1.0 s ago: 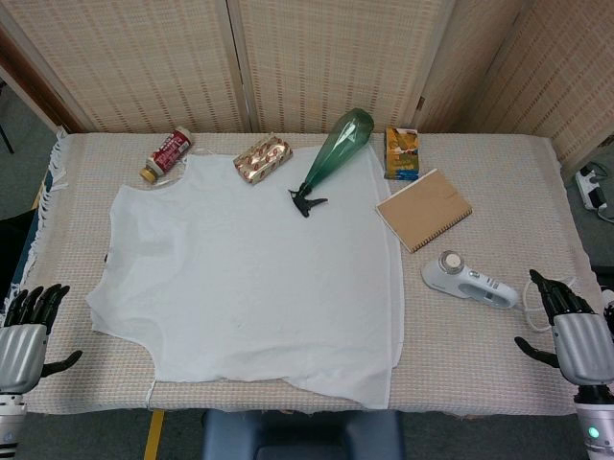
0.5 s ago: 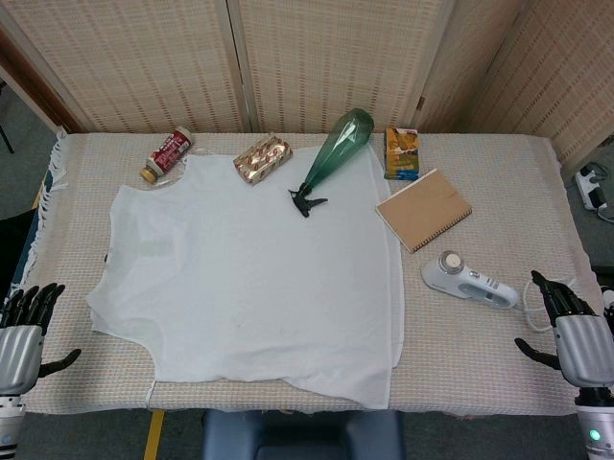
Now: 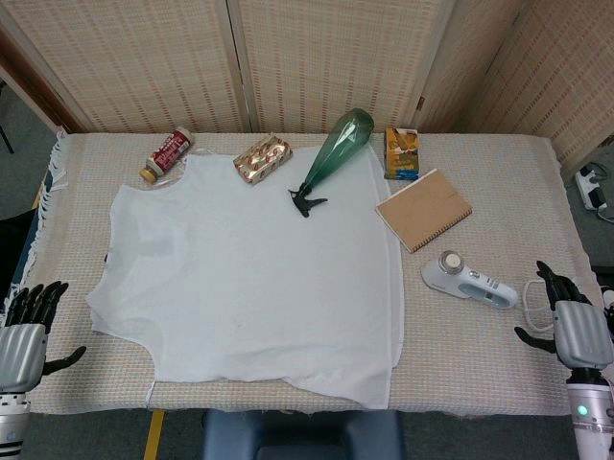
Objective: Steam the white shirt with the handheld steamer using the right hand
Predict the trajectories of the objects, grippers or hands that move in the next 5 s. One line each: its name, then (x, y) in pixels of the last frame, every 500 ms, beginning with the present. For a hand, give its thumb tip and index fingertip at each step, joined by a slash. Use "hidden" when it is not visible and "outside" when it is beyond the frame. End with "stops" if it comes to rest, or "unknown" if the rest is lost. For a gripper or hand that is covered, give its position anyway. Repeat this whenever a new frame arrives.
white handheld steamer: (466, 282) (466, 282) (466, 282) (467, 285) (456, 288) (413, 280) (346, 281) (320, 283) (328, 284) (369, 265) (324, 287)
left hand: (85, 347)/(68, 284) (88, 351)/(73, 287) (91, 351)/(76, 287) (91, 352)/(76, 288) (103, 345)/(93, 283) (154, 305)/(167, 265) (195, 316)/(208, 280) (207, 329)/(220, 293) (209, 332)/(221, 297) stops
right hand: (515, 328)/(537, 262) (485, 305)/(502, 243) (477, 295)/(484, 262) (477, 295)/(480, 275) (464, 300)/(465, 279) (431, 292)/(426, 268) (362, 290)/(355, 267) (331, 290)/(323, 269) (343, 289)/(334, 268) (381, 272)/(374, 250) (338, 293)/(330, 272)

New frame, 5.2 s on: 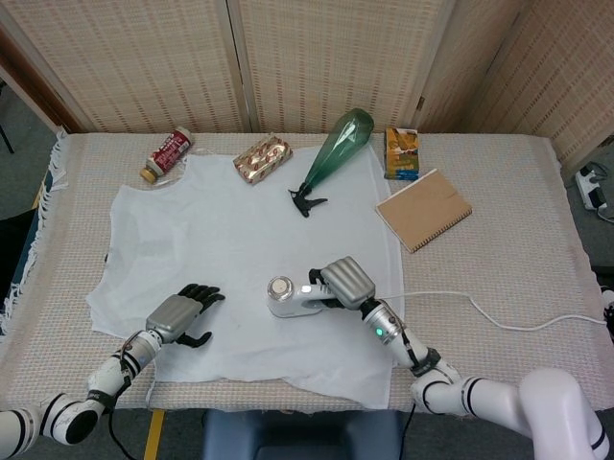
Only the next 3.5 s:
white handheld steamer: (306, 296) (344, 276) (361, 264) (345, 274) (352, 274) (410, 267) (454, 278) (467, 289)
left hand: (211, 333)/(224, 297) (209, 333)/(222, 298) (209, 333)/(222, 297) (207, 333)/(221, 297) (207, 333)/(220, 296) (197, 324)/(206, 283) (177, 315)/(178, 265) (164, 320)/(159, 264)
right hand: (321, 301)/(312, 281) (359, 283)/(351, 262) (376, 271)/(368, 248) (360, 280)/(352, 258) (366, 281)/(359, 260) (423, 276)/(418, 254) (467, 288)/(467, 252) (474, 300)/(483, 238)

